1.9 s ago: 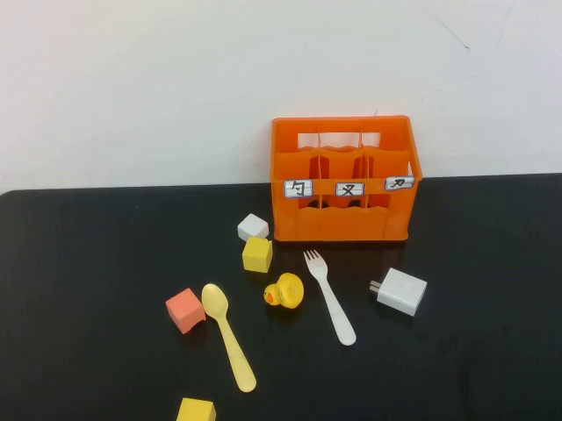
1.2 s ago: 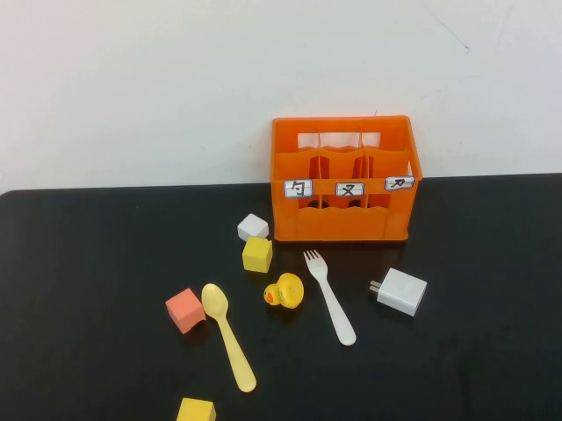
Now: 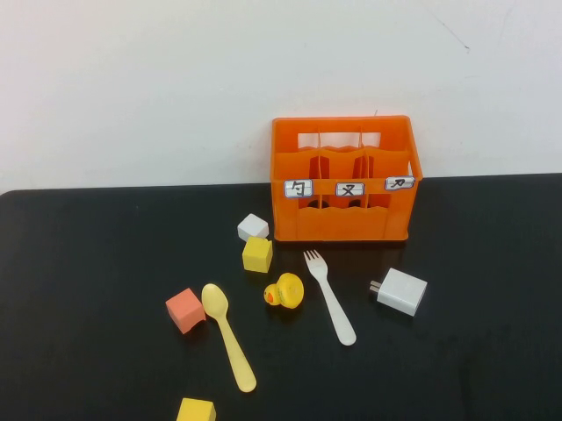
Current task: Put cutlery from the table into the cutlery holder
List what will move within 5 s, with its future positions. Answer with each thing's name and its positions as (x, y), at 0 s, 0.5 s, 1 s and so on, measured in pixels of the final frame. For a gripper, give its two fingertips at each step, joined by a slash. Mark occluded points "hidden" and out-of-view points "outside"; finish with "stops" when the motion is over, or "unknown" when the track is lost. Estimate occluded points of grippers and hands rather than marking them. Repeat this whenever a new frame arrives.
yellow plastic spoon: (228, 338) (228, 338) (228, 338) (228, 338) (228, 338) (228, 338) (228, 338) (228, 338) (227, 339) (220, 331) (199, 274)
robot's left gripper: outside outside outside outside (123, 343)/(123, 343) (198, 351)/(198, 351) (226, 341)/(226, 341) (208, 327)/(235, 318) (214, 335)/(241, 326) (219, 334)/(226, 331) (196, 266)/(204, 263)

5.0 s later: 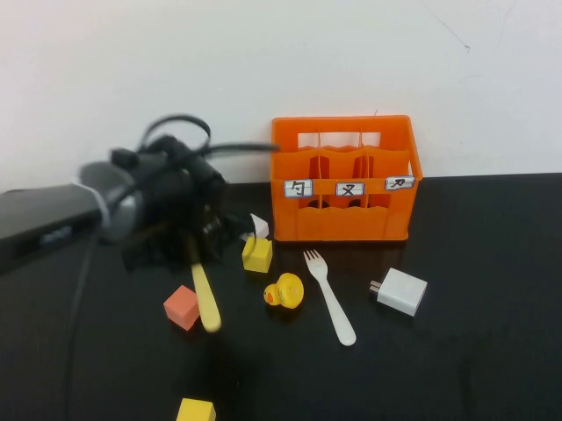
yellow plastic spoon: (199, 274) (237, 112) (313, 120) (308, 139) (304, 158) (311, 177) stops
robot's left gripper: (196, 266)/(204, 263) (240, 105)/(248, 104) (319, 113)/(326, 114) (301, 95)/(308, 97) (297, 120)/(305, 122) (267, 84)/(278, 86) (153, 130)/(153, 130) (62, 324)/(62, 324) (13, 397)/(13, 397) (19, 387)/(19, 387) (30, 385)/(30, 385)
robot's right gripper: outside outside outside outside outside outside outside outside (474, 387)/(474, 387) (372, 329)/(372, 329) (328, 307)/(328, 306)

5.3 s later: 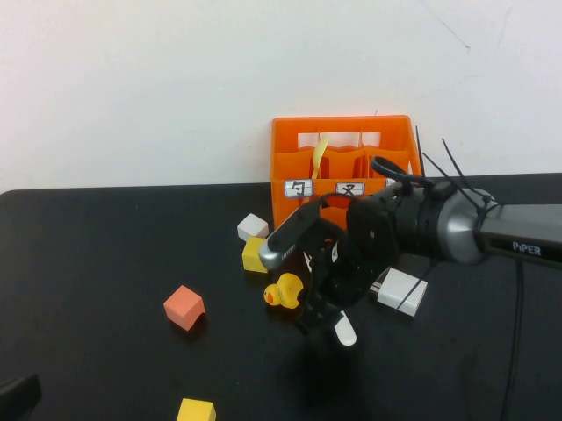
white plastic fork: (330, 297) (330, 297) (330, 297) (328, 299) (324, 295) (309, 261) (293, 203) (300, 117) (320, 75) (334, 99) (339, 144)
robot's right gripper: (312, 315)/(328, 295) (321, 313)/(345, 294) (324, 320)/(348, 301) (333, 321)/(343, 313) (333, 318)/(343, 311) (321, 287)/(332, 280) (298, 233)/(310, 226) (295, 128)/(308, 120) (323, 108)/(336, 103) (332, 125)/(345, 121) (346, 135)/(364, 130)

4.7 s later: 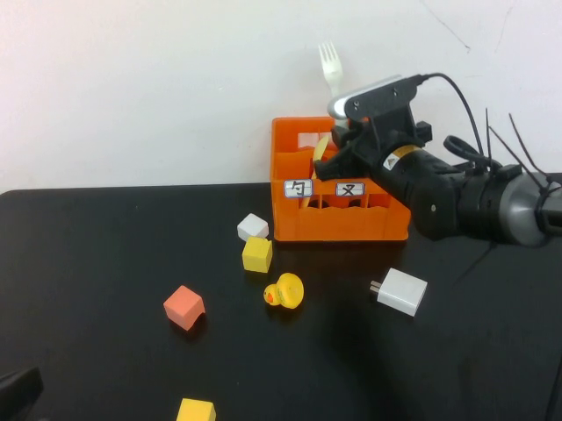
white plastic fork: (340, 109) (338, 168) (355, 175) stops
robot's left gripper: (34, 381)/(34, 381) (32, 382)/(32, 382) (29, 373)/(29, 373) outside outside (5, 378)/(5, 378) (5, 368)/(6, 369) (3, 368)/(3, 368) outside outside outside
robot's right gripper: (340, 133)/(353, 128) (343, 138)/(368, 132) (372, 34)/(373, 34) (386, 106)/(386, 106) (529, 334)/(529, 334) outside outside stops

